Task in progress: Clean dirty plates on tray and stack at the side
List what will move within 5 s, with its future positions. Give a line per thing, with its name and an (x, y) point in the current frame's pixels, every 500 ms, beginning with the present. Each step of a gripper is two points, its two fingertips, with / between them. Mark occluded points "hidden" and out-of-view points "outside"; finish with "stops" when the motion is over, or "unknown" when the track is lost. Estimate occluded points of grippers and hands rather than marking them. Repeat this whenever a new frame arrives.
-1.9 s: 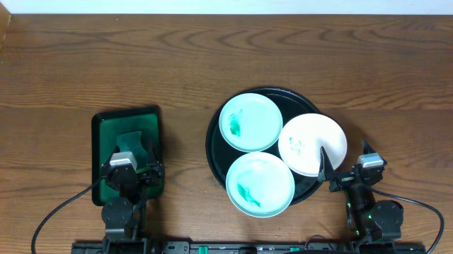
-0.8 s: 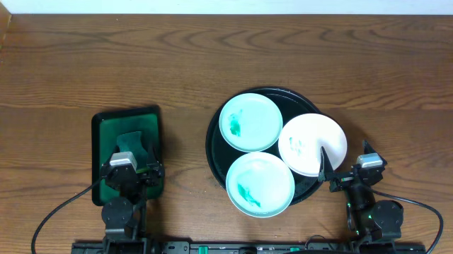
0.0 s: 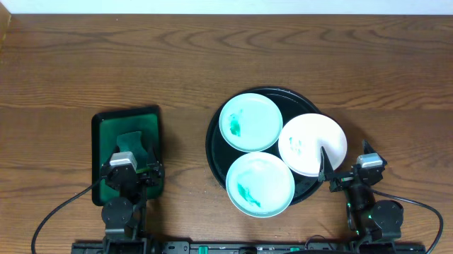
robot's left gripper: (119, 148)/(150, 143) (119, 148)/(150, 143) (119, 148)/(150, 143) (120, 148)/(151, 143) (136, 151)/(164, 148) (137, 144)/(166, 139) (134, 158)/(165, 152) (134, 158)/(165, 152) (134, 158)/(165, 151) (134, 155)/(165, 148) (134, 154)/(165, 147)
robot's right gripper: (323, 148)/(361, 142) (323, 148)/(361, 142) (323, 148)/(361, 142) (323, 148)/(361, 142) (323, 148)/(361, 142) (323, 148)/(362, 142) (323, 148)/(362, 142) (323, 148)/(362, 142) (302, 160)/(330, 145) (295, 176)/(316, 156) (304, 149)/(336, 151)

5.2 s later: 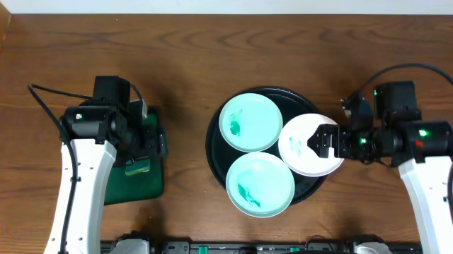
robot's left gripper: (134, 154)/(165, 147) (134, 153)/(165, 147) (134, 152)/(165, 146) (134, 152)/(165, 146) (128, 146)/(159, 139) (121, 153)/(154, 144) (120, 155)/(144, 146) (131, 151)/(149, 145) (133, 155)/(151, 148) (124, 147)/(146, 139) (124, 154)/(144, 147)
robot's right gripper: (310, 143)/(344, 146) (326, 149)/(364, 156) (288, 129)/(323, 124) (261, 121)/(286, 115) (260, 125)/(286, 121) stops

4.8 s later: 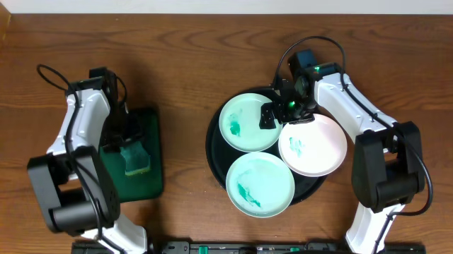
green and yellow sponge: (134, 152) (135, 153) (135, 153) (135, 153) (133, 152) (132, 151) (125, 123) (119, 115) (114, 113) stops
robot's left gripper: (121, 151)/(142, 143) (127, 155)/(143, 149) (131, 152)/(138, 149) (126, 152)/(143, 145) (134, 150)/(136, 149) (132, 146)/(134, 146) (124, 121)/(126, 121) (123, 118)/(125, 117) (113, 116)/(115, 115) stops
robot's right gripper: (261, 126)/(288, 122) (262, 128)/(289, 123) (262, 129)/(289, 125) (263, 130)/(290, 126) (263, 130)/(290, 126) (270, 129)/(283, 127) (274, 127)/(279, 126) (276, 126)/(276, 126) (262, 116)/(282, 112) (269, 118)/(285, 115) (276, 115)/(280, 115)

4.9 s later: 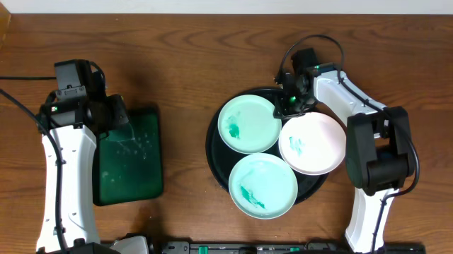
green and yellow sponge: (113, 113) (113, 111) (114, 109) (135, 111) (196, 116) (239, 120) (239, 123) (232, 119) (233, 111) (240, 107) (237, 117)
mint green plate with streak stain: (263, 186) (264, 186) (264, 186) (264, 186) (264, 186) (264, 187) (266, 188) (260, 187) (256, 186) (256, 187) (271, 191)
robot's left gripper: (113, 116)/(115, 115) (112, 113)/(114, 112) (110, 106)/(112, 105) (123, 110)/(125, 109) (200, 110)/(201, 110) (247, 116)/(248, 116) (238, 125)/(240, 125) (219, 122)/(221, 122) (224, 100)/(226, 100) (234, 94)/(236, 94) (235, 111)/(236, 111)
robot's right gripper: (275, 116)/(281, 115) (275, 116)/(275, 116) (275, 116)/(275, 116) (275, 116)/(275, 116) (275, 117)/(275, 117) (275, 118)/(275, 118) (274, 119)/(274, 119) (274, 120)/(274, 120) stops

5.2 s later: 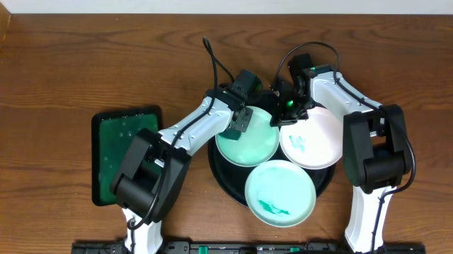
green and yellow sponge: (234, 123) (237, 131) (251, 134) (257, 138) (237, 128) (229, 135) (224, 131) (217, 130) (183, 130) (124, 142) (116, 147)
mint green plate with streak stain: (280, 193) (285, 194) (290, 195) (290, 195) (289, 195) (288, 195) (275, 194) stops
robot's left gripper: (232, 120)/(234, 120) (243, 129)/(244, 129) (259, 134)/(260, 135) (263, 140)/(265, 140) (232, 126)/(233, 125) (223, 136)/(224, 135) (218, 126)/(220, 125) (216, 121)/(218, 121) (180, 125)/(182, 124) (107, 135)/(109, 134) (108, 146)/(110, 144)

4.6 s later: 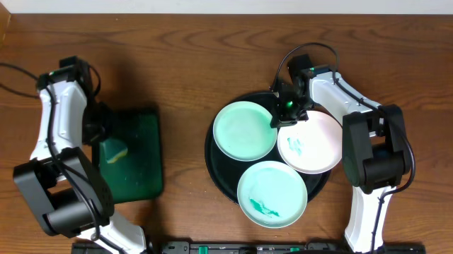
green and yellow sponge: (112, 145) (117, 148) (122, 152) (127, 155) stops
mint green plate with blot stain: (245, 131) (246, 126) (248, 121) (249, 116) (256, 118) (260, 118) (259, 116) (258, 113) (253, 103) (253, 104) (245, 108)
robot's left gripper: (103, 141)/(105, 140) (112, 147)/(113, 145) (116, 153)/(133, 140) (118, 154)/(139, 138) stops
robot's right gripper: (273, 125)/(273, 125) (273, 124)/(273, 124) (275, 120)/(275, 120) (278, 107)/(278, 107) (288, 103)/(288, 103) (292, 101)/(292, 101) (291, 94)/(291, 94) (276, 95)/(276, 95) (263, 92)/(263, 92) (261, 90)/(261, 90) (252, 107)/(252, 107)

